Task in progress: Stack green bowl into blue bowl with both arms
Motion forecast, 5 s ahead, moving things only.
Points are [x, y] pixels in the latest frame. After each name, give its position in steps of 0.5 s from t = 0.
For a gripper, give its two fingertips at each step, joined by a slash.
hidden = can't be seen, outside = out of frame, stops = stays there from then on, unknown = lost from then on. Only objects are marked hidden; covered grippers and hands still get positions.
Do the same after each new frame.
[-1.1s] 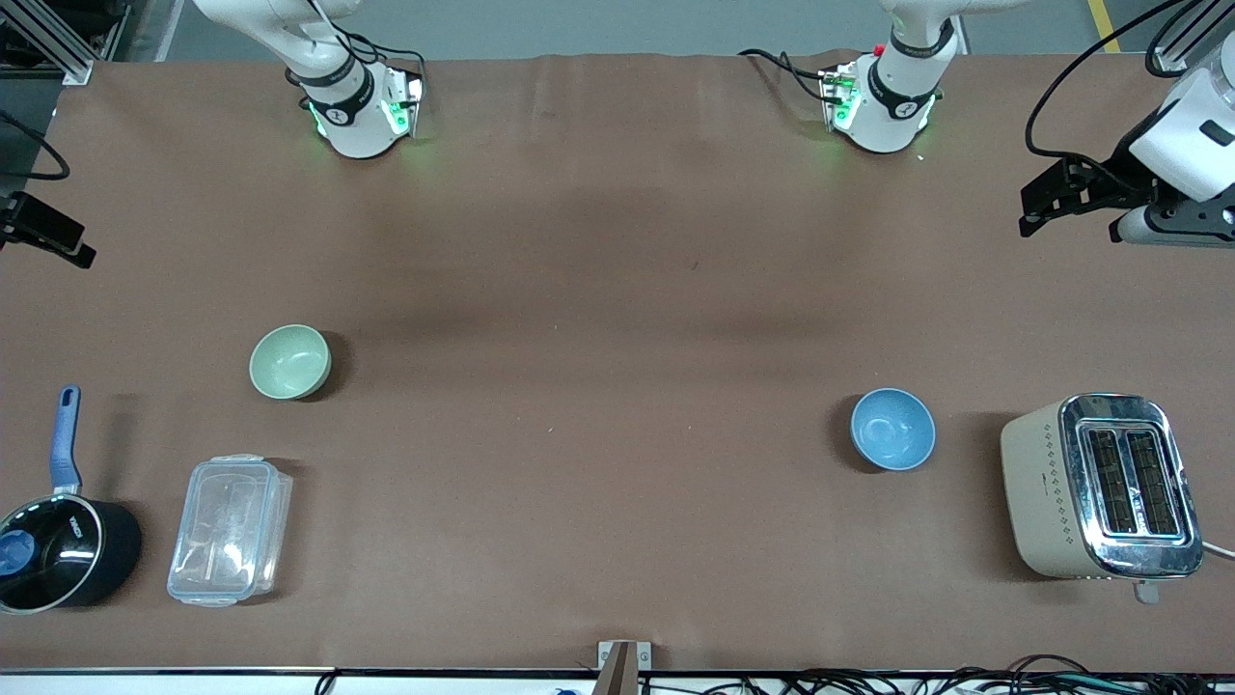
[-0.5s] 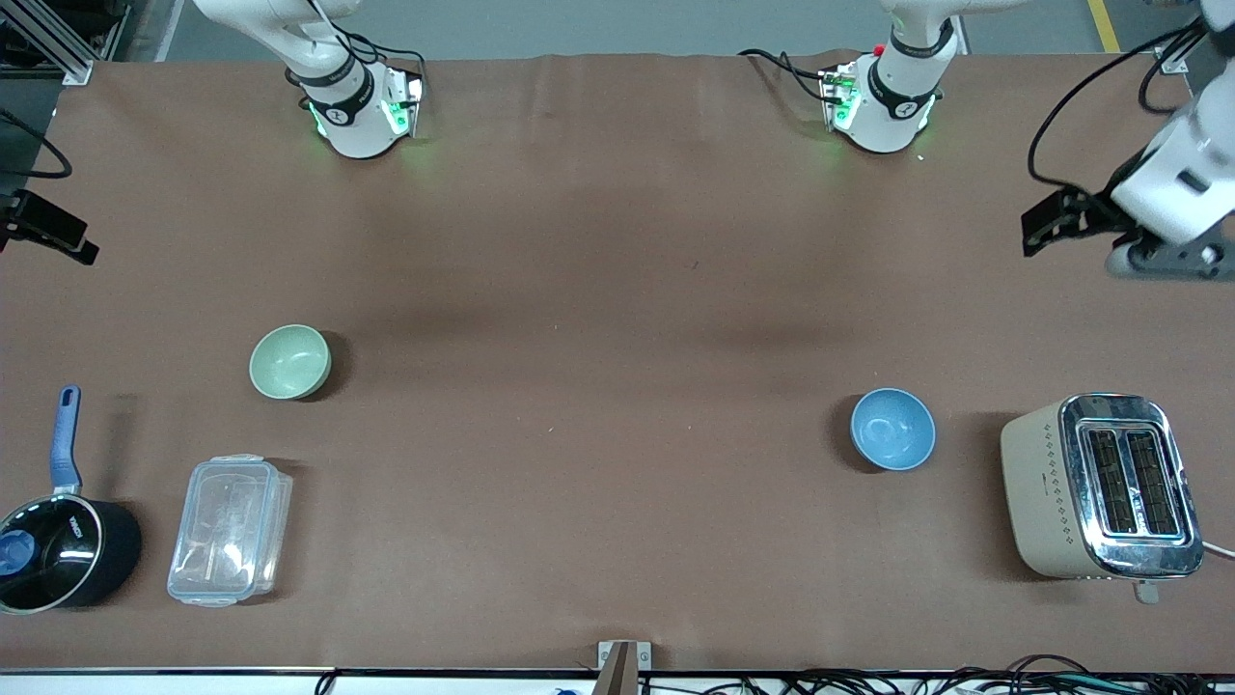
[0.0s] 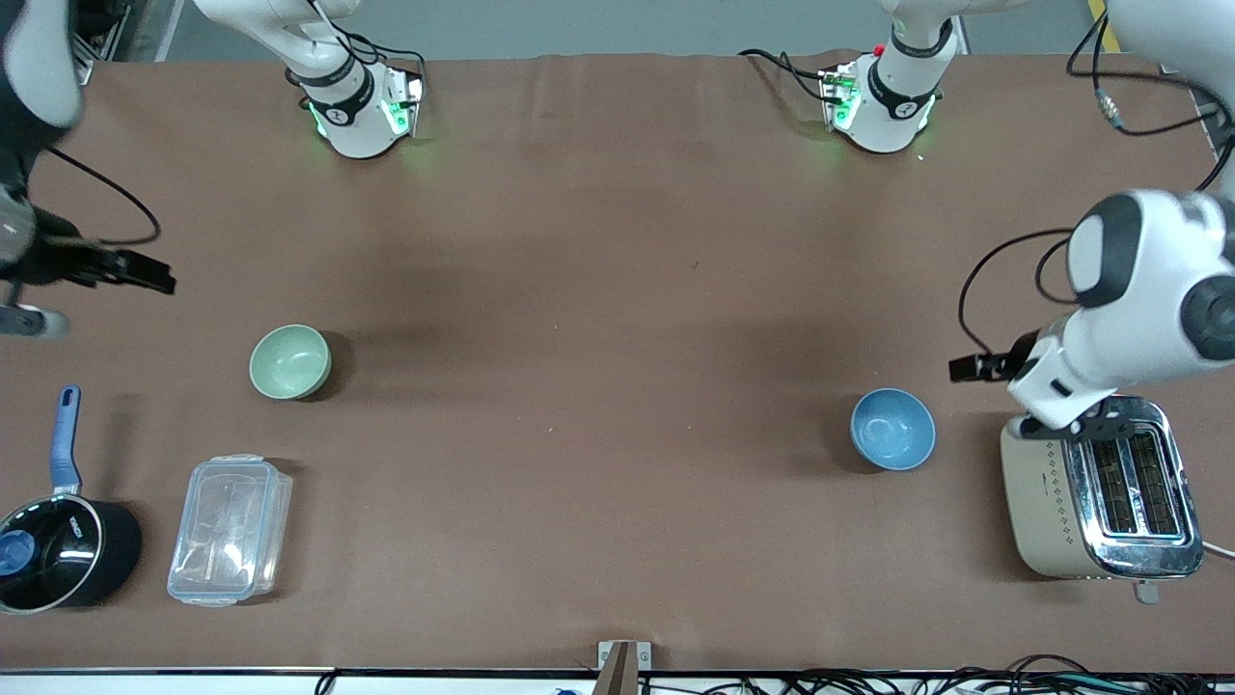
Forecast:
green bowl: [289, 361] [289, 361] [289, 361] [281, 360] [267, 359] [262, 357] [397, 355] [522, 353] [570, 354] [583, 346] [591, 342]
blue bowl: [892, 429] [892, 429] [892, 429] [824, 411] [699, 378] [583, 348] stops
robot's left gripper: [958, 375]/[1020, 374] [918, 421]/[962, 418] [907, 429]/[935, 427] [904, 434]/[907, 434] [730, 380]/[733, 379] [612, 344]/[616, 343] [639, 395]/[679, 385] [859, 403]/[927, 389] [1001, 339]/[1085, 331] [1055, 244]/[1138, 241] [1033, 226]/[1115, 224]
robot's right gripper: [98, 281]/[170, 287] [176, 344]/[234, 346] [225, 364]/[277, 366] [241, 366]/[274, 367] [254, 359]/[258, 360] [220, 351]/[223, 352] [361, 344]/[364, 345] [498, 336]/[500, 338] [540, 334]/[543, 335] [552, 327]/[555, 328] [560, 324]/[562, 326]

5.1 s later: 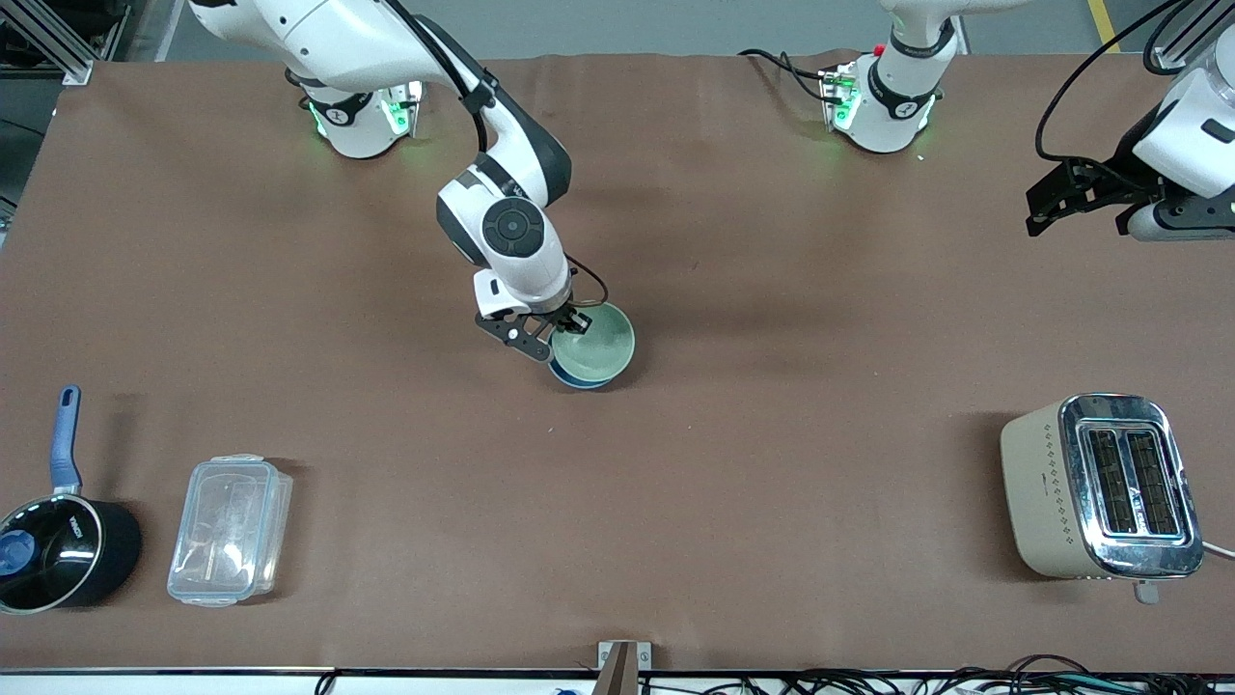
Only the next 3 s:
robot's right gripper: [560, 324]/[562, 326] [551, 329]/[554, 330] [548, 326]/[552, 329] [479, 329]/[515, 348] [212, 310]/[281, 331] outside/[72, 262] outside/[58, 256]

